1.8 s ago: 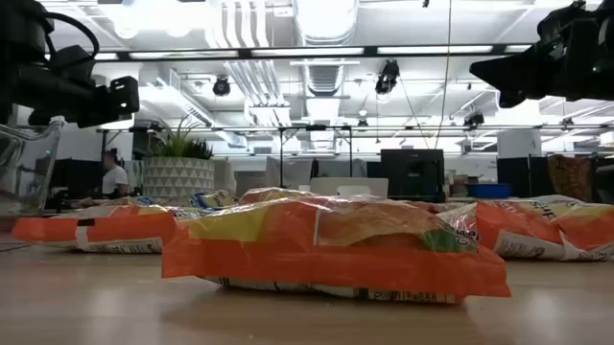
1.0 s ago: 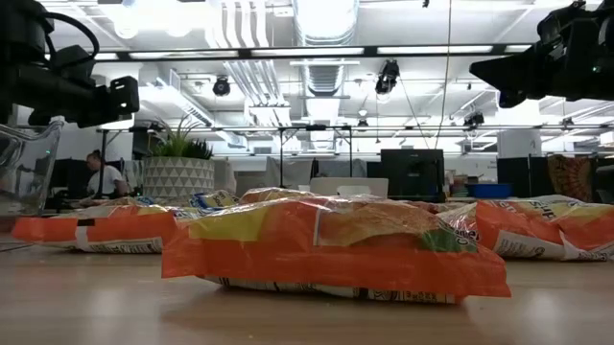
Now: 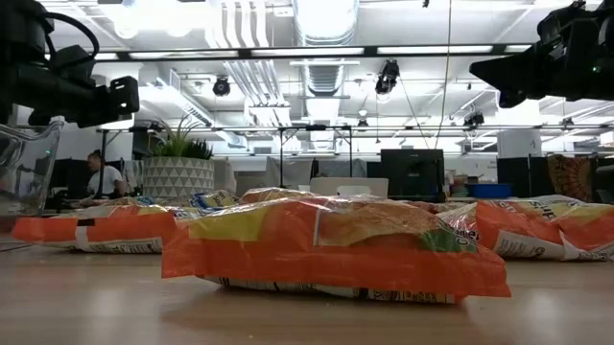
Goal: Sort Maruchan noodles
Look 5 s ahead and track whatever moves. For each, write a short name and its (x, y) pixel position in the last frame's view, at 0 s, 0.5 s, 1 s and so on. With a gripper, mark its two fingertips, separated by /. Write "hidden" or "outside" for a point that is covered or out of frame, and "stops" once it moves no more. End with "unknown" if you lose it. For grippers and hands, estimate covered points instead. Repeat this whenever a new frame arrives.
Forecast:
robot's left gripper: (125, 118)/(128, 117) (125, 118)/(128, 117) (125, 118)/(128, 117) (125, 118)/(128, 117) (125, 118)/(128, 118) (125, 118)/(128, 118) (125, 118)/(128, 118) (125, 118)/(128, 118) (141, 115)/(143, 112) (153, 25)/(152, 20) outside
robot's right gripper: (465, 87)/(465, 87) (465, 87)/(465, 87) (465, 87)/(465, 87) (465, 87)/(465, 87) (465, 87)/(465, 87) (468, 80)/(468, 80) (476, 21)/(476, 21) (448, 23)/(448, 23) (427, 70)/(427, 70) (425, 99)/(425, 99) (424, 102)/(424, 102)

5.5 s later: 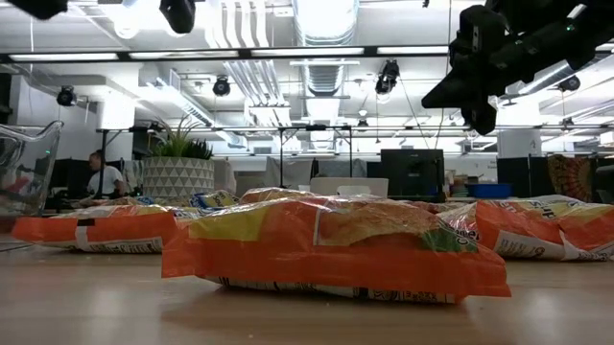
robot's left gripper: outside outside (337, 40)/(338, 34) (347, 78)/(349, 73) (348, 108)/(350, 104) (348, 126)/(350, 123) (348, 127)/(350, 124) (348, 127)/(350, 124) (348, 127)/(350, 124) (347, 133)/(348, 130) (361, 178)/(363, 176)
robot's right gripper: (424, 102)/(424, 102) (424, 102)/(424, 102) (422, 98)/(422, 99) (421, 98)/(421, 98) (421, 98)/(421, 98) (420, 92)/(422, 103) (424, 75)/(429, 100) (411, 79)/(418, 104) (437, 112)/(449, 132) (443, 136)/(456, 154) (440, 150)/(453, 166)

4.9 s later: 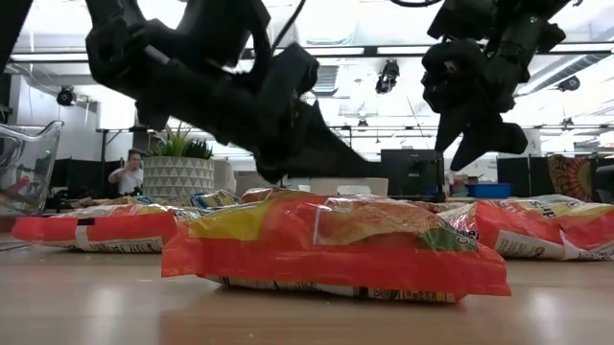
red noodle packet: (401, 214) (401, 214) (401, 214) (401, 214) (401, 213) (401, 210) (398, 198) (391, 158) (360, 81) (341, 113) (326, 156)
orange noodle packet: (286, 208) (286, 208) (286, 208) (277, 209) (265, 211) (265, 211) (262, 211) (255, 212) stops
robot's left gripper: (362, 171)/(364, 168) (363, 179)/(365, 178) (356, 184)/(358, 183) (360, 192)/(363, 191) (359, 216)/(362, 215) (357, 221)/(360, 220) (358, 217)/(361, 216) (341, 124)/(342, 121) outside outside outside
robot's right gripper: (442, 147)/(455, 164) (428, 168)/(442, 180) (421, 177)/(437, 190) (413, 187)/(435, 206) (400, 197)/(424, 218) (372, 189)/(389, 216) (378, 197)/(382, 204) (376, 132)/(377, 134) (354, 64)/(354, 65) (339, 104)/(339, 104) (321, 152)/(321, 152)

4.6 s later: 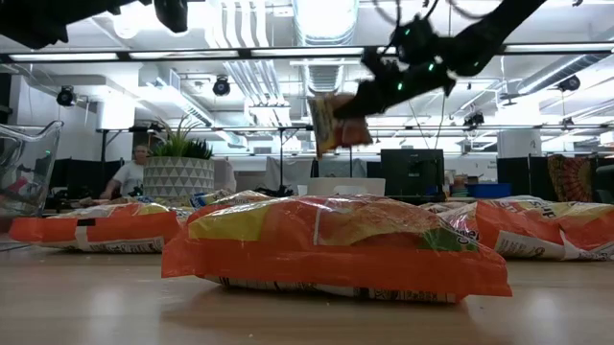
red noodle packet: (339, 124) (323, 164) (325, 173) (327, 178) (328, 179) (327, 181) (326, 183) (325, 184) (326, 185) stops
robot's right gripper: (337, 119)/(337, 119) (318, 153)/(318, 153) (321, 165)/(321, 165) (326, 173)/(326, 173) (327, 174)/(327, 173) (326, 174)/(329, 172) (329, 172)/(332, 171) (329, 167)/(330, 166) (333, 171)/(334, 171) (339, 167)/(342, 166) (349, 144)/(350, 144)

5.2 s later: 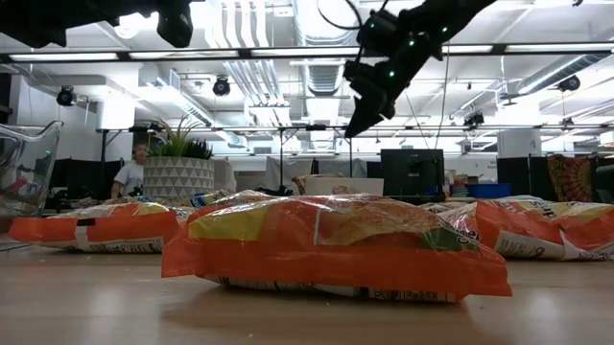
robot's left gripper: outside outside outside (261, 13)/(259, 7) (241, 107)/(243, 102) (226, 172)/(229, 170) (221, 182)/(227, 181) (225, 173)/(245, 173) (220, 202)/(240, 208) (218, 217)/(234, 225) (225, 223)/(225, 224)
robot's right gripper: (349, 136)/(350, 137) (360, 108)/(360, 109) (394, 81)/(394, 82) (417, 82)/(416, 83) (416, 85)/(415, 86) (417, 90)/(416, 92) (416, 87)/(415, 89) stops

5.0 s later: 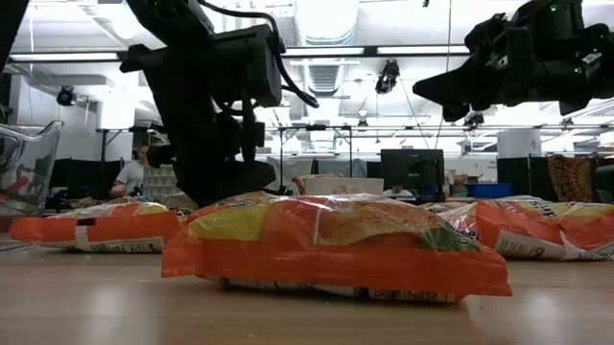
blue noodle packet: (228, 208) (229, 191) (244, 129) (215, 31) (74, 4) (29, 51) (16, 113) (4, 162) (2, 158) hidden hidden
robot's left gripper: (225, 223)/(225, 224) (240, 170)/(240, 170) (247, 77)/(247, 77) outside outside outside outside outside (23, 87)/(19, 86) (137, 44)/(136, 42) outside
robot's right gripper: (416, 85)/(415, 87) (416, 85)/(415, 87) (416, 85)/(415, 87) (416, 85)/(415, 87) (417, 90)/(416, 91) (417, 90)/(416, 91) (416, 85)/(415, 86) (416, 84)/(415, 85) (416, 84)/(415, 85) (414, 89)/(413, 90) (407, 49)/(406, 52)

